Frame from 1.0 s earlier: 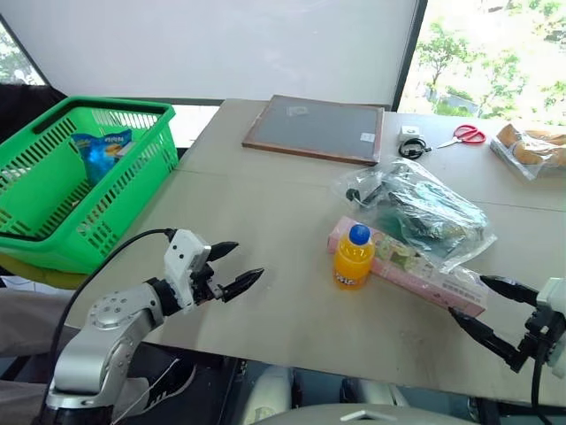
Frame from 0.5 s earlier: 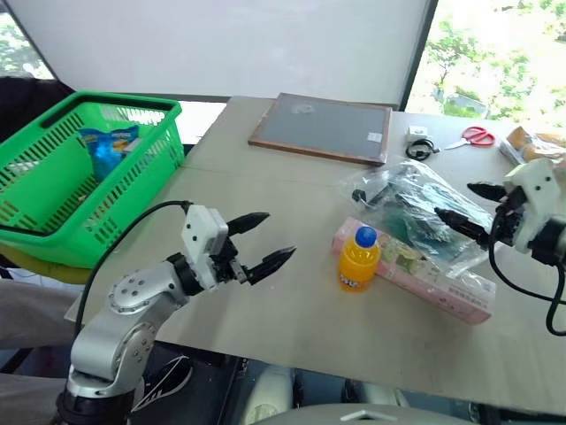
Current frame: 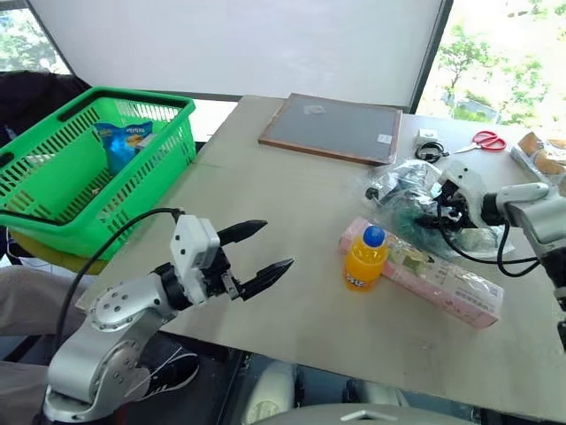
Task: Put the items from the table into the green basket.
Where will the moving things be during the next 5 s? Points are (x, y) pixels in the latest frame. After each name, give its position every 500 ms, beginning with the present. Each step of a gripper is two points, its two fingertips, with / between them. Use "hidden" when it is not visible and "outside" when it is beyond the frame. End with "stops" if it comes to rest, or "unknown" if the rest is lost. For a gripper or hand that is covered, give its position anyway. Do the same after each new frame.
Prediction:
clear plastic bag of cables: (430, 210) (444, 190) (465, 174) (389, 159) (417, 164) (418, 172) (394, 171) (377, 168) (372, 167) (368, 166) (383, 167)
orange soda bottle with blue cap: (365, 259) (367, 260) (356, 259) (367, 260) (377, 262) (375, 262) (356, 259) (343, 257) (340, 256) (331, 241) (226, 171)
long pink box: (421, 273) (422, 274) (411, 269) (423, 275) (434, 280) (433, 279) (411, 270) (396, 263) (392, 262) (389, 260) (403, 264)
left gripper: (268, 222)/(294, 259) (269, 218)/(296, 255) (279, 208)/(303, 245) (272, 217)/(300, 251) (265, 218)/(295, 251) (291, 222)/(313, 261) (313, 229)/(328, 269) (325, 236)/(336, 274) (335, 237)/(347, 276) (327, 233)/(341, 261) (225, 168)/(245, 187)
right gripper: (426, 195)/(414, 220) (441, 194)/(436, 204) (464, 181)/(459, 190) (394, 166)/(390, 176) (414, 165)/(410, 174) (456, 164)/(439, 190) (471, 218)/(452, 260) (467, 253)/(452, 305) (457, 240)/(445, 293) (443, 214)/(437, 267) (413, 164)/(405, 210)

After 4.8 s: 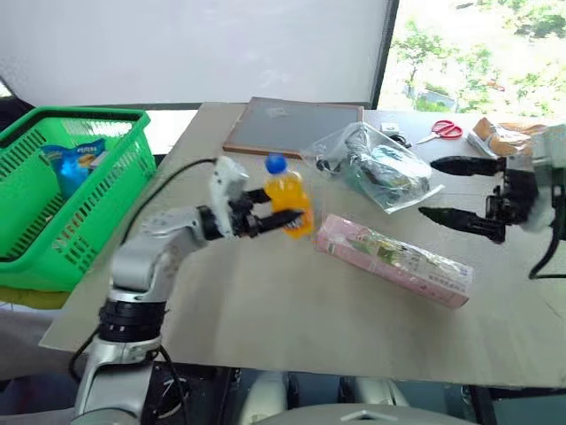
clear plastic bag of cables: (374, 166) (396, 169) (407, 172) (392, 171) (371, 166) (353, 161) (369, 162) (399, 169) (412, 175) (414, 177) (417, 176)
orange soda bottle with blue cap: (288, 197) (132, 131) hidden hidden hidden hidden hidden hidden hidden hidden hidden
long pink box: (394, 260) (415, 269) (425, 274) (410, 268) (392, 260) (378, 254) (207, 126) (76, 111) (87, 160) (109, 173) (112, 174)
left gripper: (285, 191)/(304, 212) (135, 133)/(155, 148) (143, 100)/(171, 114) (285, 164)/(296, 195) (355, 218)/(351, 255) (363, 231)/(359, 259) (195, 122)/(215, 143) (64, 115)/(92, 129) (59, 96)/(100, 108) (155, 156)/(189, 178) (210, 224)/(232, 254)
right gripper: (430, 165)/(417, 209) (387, 163)/(386, 213) (394, 181)/(392, 230) (444, 226)/(433, 276) (472, 250)/(454, 301) (479, 253)/(456, 304) (434, 219)/(419, 272) (386, 193)/(380, 250) (372, 179)/(363, 235) (419, 212)/(403, 254) (464, 249)/(445, 285)

